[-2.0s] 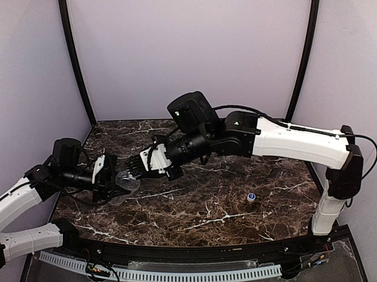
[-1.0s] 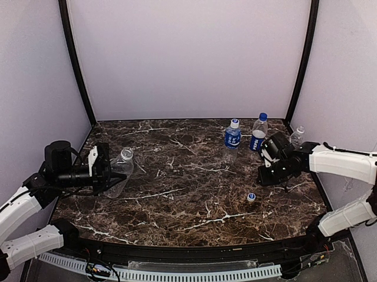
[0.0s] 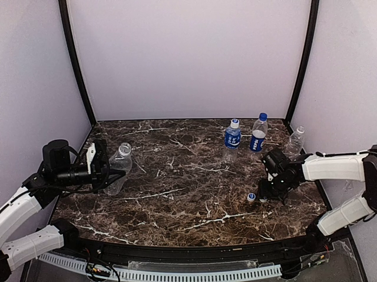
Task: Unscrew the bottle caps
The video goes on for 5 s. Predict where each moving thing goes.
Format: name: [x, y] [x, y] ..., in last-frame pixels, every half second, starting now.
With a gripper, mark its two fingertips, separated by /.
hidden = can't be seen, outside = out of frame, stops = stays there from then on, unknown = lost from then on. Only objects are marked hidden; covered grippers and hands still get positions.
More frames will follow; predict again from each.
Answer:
clear unlabeled plastic bottle: [118, 170] [119, 171] [119, 168] [118, 167] [118, 167] [118, 167] [121, 167] [152, 163] [246, 158] [289, 164] [300, 166]
robot's left gripper: [123, 167]/[125, 172] [125, 168]/[126, 176] [125, 163]/[125, 171] [125, 163]/[125, 171] [126, 163]/[125, 171] [126, 163]/[126, 171] [126, 163]/[125, 171] [123, 153]/[124, 179] [122, 157]/[124, 183] stops
robot's right gripper: [258, 195]/[271, 197] [208, 136]/[222, 128] [123, 141]/[126, 116] [114, 153]/[114, 137] [115, 148]/[115, 137] [116, 149]/[117, 135] [118, 153]/[117, 144] [142, 143]/[144, 136] [263, 129]/[269, 128] [301, 144]/[308, 145] [306, 144]/[313, 146]

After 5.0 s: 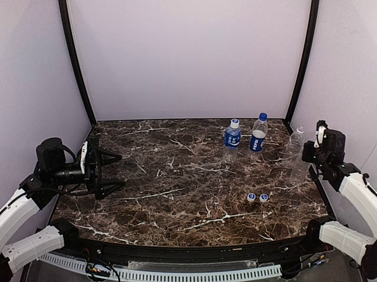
blue-label Pocari Sweat bottle: [232, 142] [232, 142] [232, 142] [232, 142] [232, 142] [232, 142] [231, 142] [195, 146] [148, 156] [128, 167] [116, 172]
white and blue bottle cap: [235, 123] [235, 123] [235, 123] [235, 123] [235, 123] hidden hidden hidden [157, 130] [135, 140] [122, 143]
robot's left gripper: [121, 157]/[124, 183] [121, 157]/[124, 183] [121, 157]/[124, 183] [115, 154]/[122, 174] [96, 160]/[109, 164] [89, 162]/[104, 163] [87, 162]/[103, 162] [92, 160]/[107, 166] [112, 159]/[120, 179] [121, 169]/[123, 187] [121, 161]/[124, 178]
robot's right gripper: [306, 145]/[313, 146] [303, 147]/[314, 150] [298, 146]/[318, 151] [301, 113]/[321, 117] [237, 97]/[249, 94] [228, 121]/[242, 116] [232, 124]/[238, 122] [215, 124]/[220, 122] [136, 144]/[139, 140] [123, 150]/[126, 146] [121, 146]/[124, 142]

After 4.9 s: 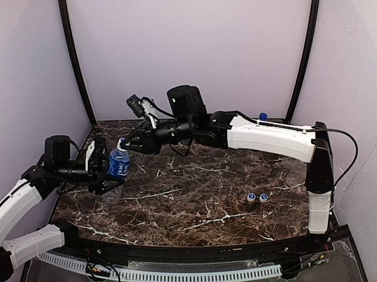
blue-label Pocari Sweat bottle: [117, 172] [114, 171] [111, 162] [111, 164] [112, 167] [113, 172] [114, 163] [114, 158] [115, 161] [118, 181] [117, 166]
white and blue bottle cap: [123, 143] [122, 142] [121, 138] [122, 140] [122, 142] [122, 146] [123, 139] [125, 136] [125, 138] [128, 160] [126, 142]
robot's left gripper: [121, 166]/[124, 181] [122, 162]/[124, 173] [116, 153]/[121, 164] [116, 152]/[121, 164] [122, 167]/[124, 179] [123, 165]/[122, 177] [120, 149]/[124, 161] [120, 148]/[124, 158] [120, 151]/[124, 161] [127, 177]/[126, 187] [123, 158]/[126, 167]
robot's right gripper: [121, 146]/[124, 142] [120, 146]/[124, 140] [122, 136]/[131, 131] [117, 141]/[126, 137] [127, 158]/[128, 153] [128, 170]/[124, 140] [116, 137]/[131, 126] [120, 136]/[132, 129] [122, 140]/[126, 136] [133, 176]/[128, 156] [122, 144]/[134, 129]

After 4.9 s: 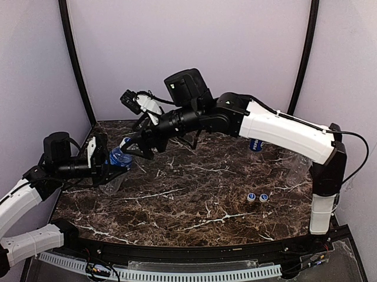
blue-label Pocari Sweat bottle: [117, 167] [116, 162] [117, 163] [119, 185] [117, 184] [117, 175] [117, 175] [117, 182] [116, 195] [115, 191] [115, 176]
white and blue bottle cap: [126, 143] [125, 139] [126, 140] [130, 166] [128, 165] [127, 154] [128, 154] [128, 165] [126, 186] hidden [211, 172]
robot's left gripper: [124, 160]/[126, 169] [122, 155]/[125, 163] [122, 155]/[125, 163] [127, 177]/[127, 187] [125, 179]/[125, 189] [124, 167]/[125, 176] [123, 165]/[125, 174] [126, 180]/[125, 191] [124, 192]/[121, 203] [121, 195]/[120, 205] [120, 166]/[123, 174]
robot's right gripper: [123, 149]/[134, 130] [122, 142]/[131, 137] [122, 139]/[127, 136] [130, 171]/[129, 162] [133, 191]/[127, 157] [118, 148]/[130, 135] [124, 154]/[130, 149] [130, 176]/[131, 167] [133, 192]/[127, 183] [154, 180]/[149, 170] [213, 175]/[218, 171]

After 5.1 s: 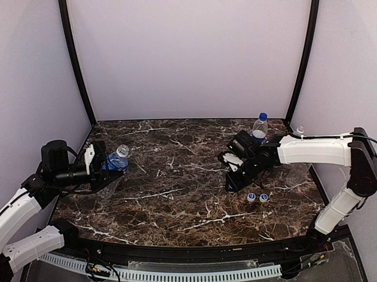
blue-label Pocari Sweat bottle: [114, 174] [114, 174] [114, 173] [114, 173] [115, 176] [115, 176] [141, 162] [212, 123] [275, 93] [289, 116] [285, 125]
white and blue bottle cap: [230, 187] [250, 208] [254, 214] stops
robot's left gripper: [120, 164]/[123, 173] [120, 166]/[123, 174] [120, 164]/[123, 173] [120, 164]/[123, 173] [123, 168]/[124, 177] [123, 167]/[124, 178] [123, 162]/[124, 184] [120, 161]/[123, 186] [118, 163]/[124, 185] [116, 161]/[122, 181] [116, 161]/[123, 181]
robot's right gripper: [226, 189]/[232, 186] [246, 207]/[253, 206] [252, 213]/[258, 212] [242, 207]/[262, 205] [144, 162]/[151, 141] [116, 164]/[118, 149] [119, 157]/[120, 150] [187, 114]/[191, 111] [284, 64]/[290, 65] [294, 96]/[300, 97] [287, 108]/[292, 108]

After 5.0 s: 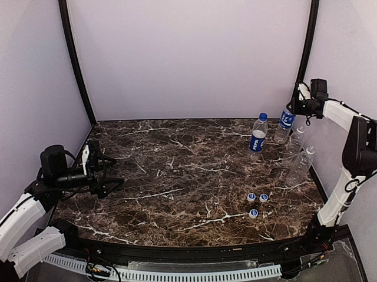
blue-label Pocari Sweat bottle: [286, 125] [278, 132] [276, 132] [278, 137] [276, 138] [274, 139] [273, 140] [274, 148] [270, 152] stops
robot's right gripper: [288, 107]/[293, 107] [279, 115]/[283, 115] [278, 115]/[283, 115] [278, 119]/[283, 119] [274, 120]/[279, 120] [275, 120]/[280, 119] [275, 121]/[280, 121] [276, 129]/[281, 129] [272, 132]/[278, 131] [270, 133]/[280, 132] [269, 132]/[281, 130]

